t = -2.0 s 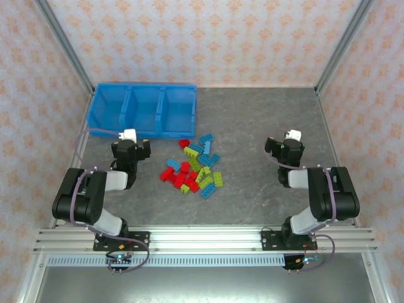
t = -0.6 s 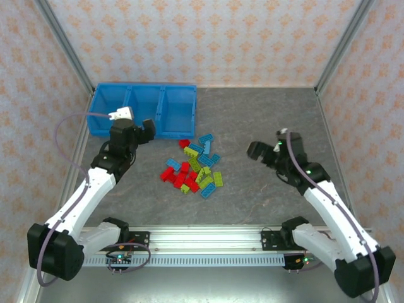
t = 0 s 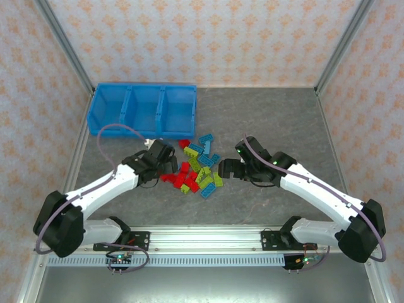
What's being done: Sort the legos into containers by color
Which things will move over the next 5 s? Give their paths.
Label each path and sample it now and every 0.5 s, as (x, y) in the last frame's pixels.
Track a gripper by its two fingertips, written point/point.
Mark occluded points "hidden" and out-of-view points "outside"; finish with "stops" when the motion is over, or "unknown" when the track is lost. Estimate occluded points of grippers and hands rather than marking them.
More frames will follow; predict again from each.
long red brick: (167, 174) (167, 174) (166, 174) hidden hidden (116, 114) hidden (117, 110) stops
robot's left gripper: (156, 165)/(172, 163) (156, 173)/(171, 173) (161, 171)/(169, 171) (155, 152)/(160, 151) (110, 98)/(114, 96) (103, 100)/(111, 94) (147, 117)/(158, 114) (142, 152)/(164, 161) (142, 154)/(165, 163) (139, 155)/(162, 163) (130, 152)/(155, 159)
robot's right gripper: (223, 171)/(245, 173) (223, 170)/(246, 173) (224, 170)/(246, 173) (224, 167)/(247, 171) (226, 159)/(248, 163) (233, 158)/(255, 164) (213, 150)/(236, 152) (201, 140)/(221, 137) (198, 143)/(214, 139) (208, 141)/(219, 138) (178, 111)/(191, 108)

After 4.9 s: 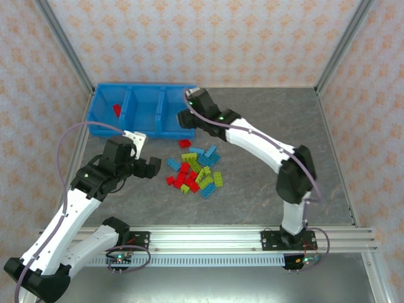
robot's left gripper: (132, 152)/(156, 160) (127, 152)/(152, 159) (126, 153)/(151, 158) (168, 164)/(188, 170) (198, 173)/(205, 177) (198, 171)/(204, 174) (201, 174)/(203, 175) (162, 125)/(165, 125) (136, 101)/(143, 99) (163, 106)/(172, 106) (173, 143)/(190, 161)
robot's right gripper: (184, 117)/(197, 113) (171, 113)/(186, 108) (187, 110)/(206, 104) (227, 164)/(248, 161) (231, 165)/(252, 164) (232, 165)/(254, 165) (232, 165)/(254, 166) (231, 162)/(252, 164) (232, 162)/(253, 164) (220, 156)/(238, 159) (205, 146)/(218, 149)

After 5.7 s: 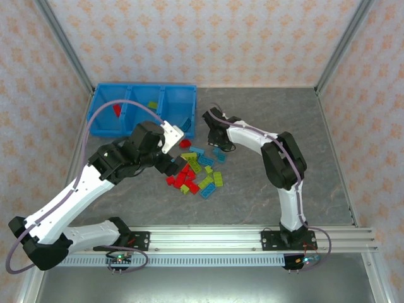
long blue brick: (216, 150) (210, 129) hidden (175, 119) stops
small red brick: (170, 181) (170, 181) (170, 181) (170, 181) (170, 181) (170, 181) hidden hidden (110, 105) hidden hidden
robot's left gripper: (164, 141)/(183, 158) (144, 132)/(168, 148) (142, 130)/(167, 144) (137, 132)/(164, 139) (150, 175)/(173, 173) (160, 178)/(177, 174) (165, 181)/(171, 179) (134, 129)/(139, 125) (102, 103)/(106, 97) (106, 111)/(113, 102) (149, 130)/(163, 129)
robot's right gripper: (216, 142)/(220, 143) (186, 105)/(189, 105) (173, 108)/(180, 107) (183, 110)/(196, 107) (218, 155)/(233, 154) (217, 156)/(232, 156) (216, 156)/(231, 156) (207, 161)/(222, 161) (212, 159)/(227, 159) (220, 151)/(240, 154) (215, 154)/(232, 158)

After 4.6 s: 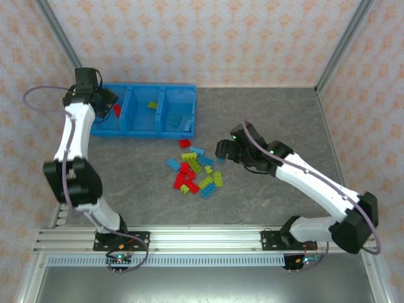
small blue brick: (222, 158) (222, 158) hidden hidden hidden (179, 123) stops
long blue brick: (173, 164) (173, 164) (173, 164) (173, 164) (173, 164) (173, 164) (173, 164) (174, 161) (177, 142) (181, 124) (184, 114)
robot's left gripper: (106, 109)/(113, 99) (149, 140)/(164, 141) (143, 151)/(165, 159) (130, 147)/(155, 154) (122, 146)/(148, 151) (121, 150)/(147, 148) (159, 166)/(175, 156) (167, 167)/(178, 160) (166, 168)/(171, 164) (169, 114)/(175, 112) (168, 106)/(181, 103)
robot's right gripper: (221, 149)/(241, 153) (214, 154)/(229, 158) (224, 157)/(228, 158) (187, 124)/(193, 122) (175, 113)/(186, 109) (186, 116)/(201, 112) (211, 161)/(233, 158) (215, 161)/(236, 160) (214, 161)/(235, 162) (214, 160)/(236, 161) (216, 157)/(238, 158)

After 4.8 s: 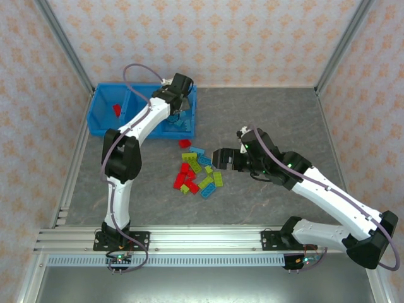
small lime green brick: (208, 169) hidden hidden hidden (156, 120) (149, 122) (141, 125) (139, 125) stops
long red brick: (179, 181) (179, 181) (179, 181) (179, 181) (179, 181) (179, 181) (179, 181) (179, 181) (179, 181) (179, 181) (170, 178)
robot's left gripper: (169, 106)/(182, 103) (167, 122)/(182, 119) (144, 145)/(168, 155) (140, 152)/(164, 163) (111, 150)/(140, 155) (108, 151)/(137, 154) (109, 151)/(137, 153) (150, 161)/(173, 163) (169, 176)/(182, 177) (174, 177)/(185, 178) (171, 177)/(177, 178)
robot's right gripper: (215, 157)/(237, 159) (215, 161)/(234, 161) (205, 173)/(217, 170) (206, 169)/(210, 168) (167, 132)/(170, 131) (149, 111)/(154, 110) (149, 116)/(158, 113) (202, 149)/(216, 145) (207, 161)/(223, 159) (204, 161)/(221, 160) (202, 163)/(219, 163)

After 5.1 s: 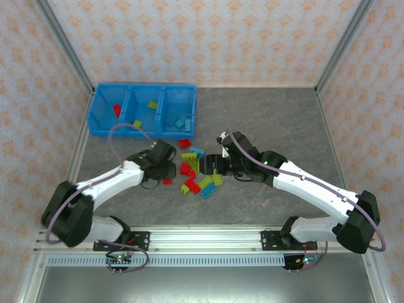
long red brick: (168, 177) (116, 105) (117, 112) (118, 120) (118, 126) stops
long lime green brick: (189, 157) (189, 157) (189, 157) (189, 157) (189, 157) hidden hidden hidden hidden (142, 127) (142, 128)
robot's left gripper: (165, 171)/(172, 171) (109, 103)/(114, 99) (107, 99)/(114, 92) (138, 109)/(147, 103) (144, 143)/(164, 148) (129, 149)/(154, 155) (124, 149)/(150, 155) (110, 151)/(139, 155) (112, 151)/(140, 154) (113, 151)/(141, 154) (143, 155)/(166, 158)
robot's right gripper: (201, 165)/(218, 164) (202, 164)/(219, 163) (207, 162)/(225, 162) (206, 162)/(227, 161) (186, 157)/(206, 156) (180, 158)/(198, 155) (181, 156)/(194, 154) (153, 118)/(166, 115) (146, 112)/(159, 106) (146, 115)/(164, 107) (188, 141)/(210, 133)

